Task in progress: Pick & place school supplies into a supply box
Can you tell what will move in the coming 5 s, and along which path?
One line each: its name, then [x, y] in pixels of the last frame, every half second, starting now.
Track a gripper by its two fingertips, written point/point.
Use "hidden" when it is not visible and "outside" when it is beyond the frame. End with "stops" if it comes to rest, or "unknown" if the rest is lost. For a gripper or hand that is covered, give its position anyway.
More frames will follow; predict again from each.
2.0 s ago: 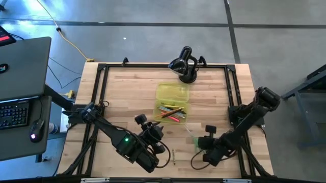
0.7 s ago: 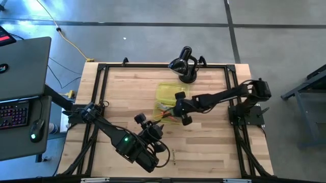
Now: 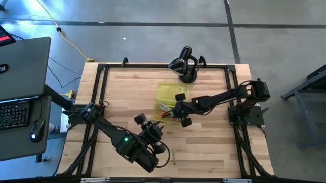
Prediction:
white pen: [174, 157] [174, 157] [174, 157] [174, 157] [174, 157] [174, 157] [174, 157] [174, 156] [173, 156] [172, 155] [168, 140]
robot's left gripper: [160, 121]/[163, 126] [159, 124]/[162, 129] [159, 124]/[162, 129] [159, 124]/[162, 129] [154, 126]/[157, 131] stops
robot's right gripper: [176, 112]/[175, 109] [183, 140]/[180, 137] [185, 158]/[182, 156] [181, 166]/[177, 165] [175, 167]/[173, 167] [176, 163]/[174, 163] [175, 160]/[173, 160] [175, 157]/[173, 157] [177, 155]/[175, 155] [174, 156]/[174, 156] [165, 148]/[165, 148]

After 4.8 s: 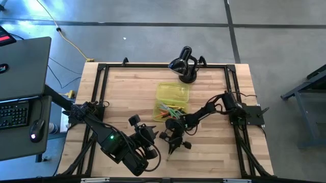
white pen: [170, 154] [164, 120] [167, 111] [168, 108] stops
robot's left gripper: [156, 126]/[158, 131] [156, 126]/[158, 131] [156, 126]/[158, 132] [156, 126]/[158, 132] [156, 127]/[159, 132] [147, 110]/[151, 115] [130, 84]/[134, 88] [127, 91]/[130, 92] [141, 91]/[144, 92] [148, 96]/[148, 96] [147, 88]/[147, 88]
robot's right gripper: [170, 155]/[170, 154] [162, 124]/[162, 124] [165, 104]/[165, 103] [167, 109]/[166, 106] [171, 105]/[170, 101] [191, 89]/[192, 85] [200, 93]/[201, 92] [202, 94]/[202, 94] [202, 94]/[202, 94] [201, 94]/[201, 94] [201, 91]/[201, 91]

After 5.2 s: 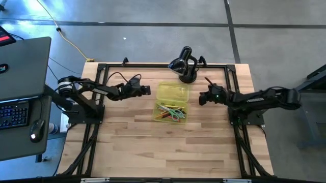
robot's left gripper: [150, 88]/[150, 88] [149, 91]/[149, 91] [151, 97]/[151, 97] [151, 96]/[152, 96] [147, 88]/[148, 88] [144, 91]/[144, 91] [147, 92]/[147, 92] [147, 88]/[147, 88] [141, 83]/[141, 83] [147, 82]/[147, 82] [147, 82]/[148, 82]
robot's right gripper: [200, 93]/[200, 93] [200, 94]/[200, 94] [198, 97]/[198, 97] [197, 94]/[197, 94] [196, 90]/[196, 90] [194, 89]/[194, 89] [194, 90]/[195, 90] [196, 89]/[196, 89] [196, 90]/[196, 90] [193, 91]/[193, 91] [193, 91]/[193, 91]

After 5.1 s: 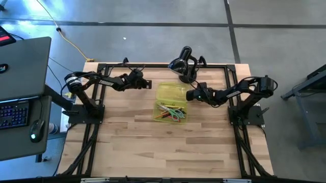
green-handled scissors: [173, 112] [173, 112] [173, 112] [173, 112] [173, 112] [172, 113] [173, 115] [177, 119] stops
white pen: [167, 108] [167, 108] [167, 108] [167, 108] [166, 108] [166, 109] [167, 111] [170, 115] stops
translucent yellow supply box: [171, 103] [171, 103] [171, 103] [171, 103] [171, 103] [171, 104] [172, 105] [175, 110] stops
robot's left gripper: [148, 83]/[149, 83] [153, 83]/[154, 83] [152, 84]/[152, 84] [154, 85]/[154, 85] [158, 86]/[158, 86] [159, 85]/[159, 85] [160, 85]/[160, 85] [162, 87]/[162, 87] [154, 84]/[154, 84] [158, 88]/[158, 88] [163, 87]/[163, 87]
robot's right gripper: [193, 91]/[193, 91] [191, 90]/[191, 90] [190, 90]/[190, 90] [190, 90]/[190, 90] [190, 89]/[190, 89] [188, 89]/[188, 89] [188, 90]/[188, 90] [186, 92]/[186, 92] [195, 91]/[195, 91] [196, 96]/[196, 96] [195, 94]/[195, 94]

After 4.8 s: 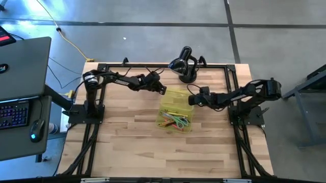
green-handled scissors: [177, 120] [178, 120] [179, 123] [180, 124] [180, 124] [180, 124] [181, 127] stops
white pen: [171, 116] [171, 117] [172, 122] [172, 124] [172, 124] [172, 124] [173, 127] stops
translucent yellow supply box: [176, 111] [176, 111] [176, 115] [176, 117] [176, 117] [176, 117] [177, 119] stops
robot's left gripper: [162, 87]/[162, 87] [163, 88]/[164, 88] [167, 90]/[168, 90] [163, 88]/[163, 88] [165, 90]/[165, 90] [167, 92]/[167, 92] [171, 96]/[171, 96] [174, 96]/[174, 96] [164, 93]/[164, 93] [146, 107]/[146, 107] [143, 119]/[143, 119]
robot's right gripper: [196, 95]/[196, 95] [194, 94]/[194, 94] [190, 94]/[190, 94] [186, 98]/[186, 98] [183, 110]/[183, 110] [184, 115]/[184, 115] [186, 115]/[186, 115] [186, 114]/[186, 114] [188, 105]/[188, 105] [195, 104]/[195, 104] [195, 104]/[195, 104]

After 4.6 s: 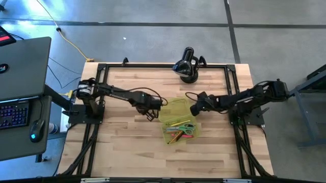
green-handled scissors: [181, 129] [181, 129] [181, 129] [181, 129] [181, 129] [182, 127] [183, 126] [183, 126] [183, 126] [191, 129] [193, 130]
white pen: [174, 128] [174, 128] [174, 128] [174, 128] [174, 128] [174, 127] [175, 126] [175, 126] [175, 126] [184, 131] [187, 133]
translucent yellow supply box: [177, 121] [177, 121] [177, 121] [177, 121] [177, 121] [178, 120] [179, 118] [179, 118] [180, 119] [182, 124] [184, 127]
robot's left gripper: [144, 109]/[144, 109] [142, 121]/[142, 121] [137, 125]/[137, 126] [146, 117]/[148, 118] [153, 111]/[154, 111] [157, 107]/[157, 107] [157, 106]/[157, 106] [156, 105]/[156, 105] [156, 103]/[156, 103] [162, 103]/[162, 103] [165, 102]/[165, 103]
robot's right gripper: [195, 104]/[195, 104] [195, 104]/[195, 104] [192, 106]/[192, 106] [191, 106]/[191, 106] [191, 103]/[191, 103] [189, 103]/[189, 103] [189, 100]/[189, 100] [196, 100]/[196, 100] [193, 101]/[193, 101] [189, 100]/[189, 100] [190, 100]/[190, 100]

